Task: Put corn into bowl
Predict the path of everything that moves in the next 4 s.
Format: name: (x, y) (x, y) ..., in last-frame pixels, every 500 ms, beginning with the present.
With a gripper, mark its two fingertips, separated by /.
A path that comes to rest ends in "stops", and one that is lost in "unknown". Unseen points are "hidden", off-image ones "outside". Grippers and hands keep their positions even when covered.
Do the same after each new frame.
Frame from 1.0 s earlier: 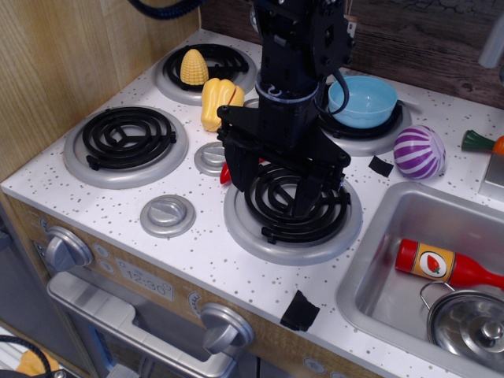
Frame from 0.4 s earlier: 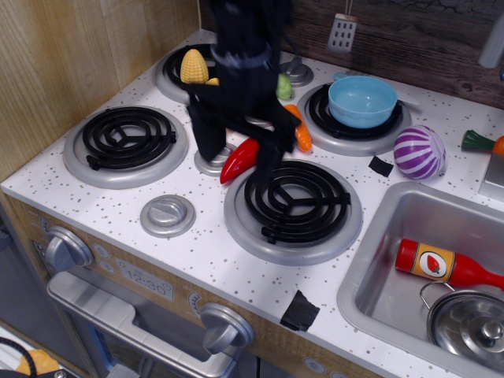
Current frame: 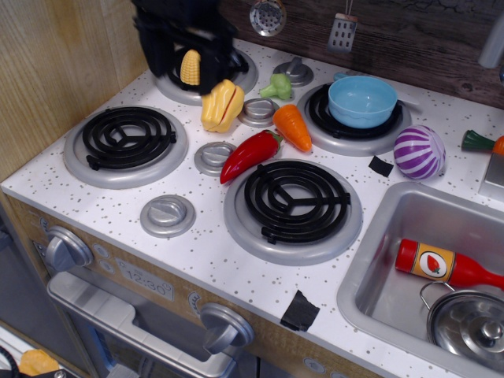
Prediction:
yellow toy corn: (194, 68) (194, 68) (194, 68) (194, 68) (195, 68) (200, 47) (225, 15) (284, 44) (326, 80)
black robot gripper: (158, 75)/(206, 94) (148, 49)/(186, 68) (150, 56)/(184, 75) (169, 67)/(195, 81) (180, 76)/(202, 86) (184, 49)/(208, 62) (204, 17)/(243, 31) (263, 50)/(302, 61) (306, 87)/(343, 98)

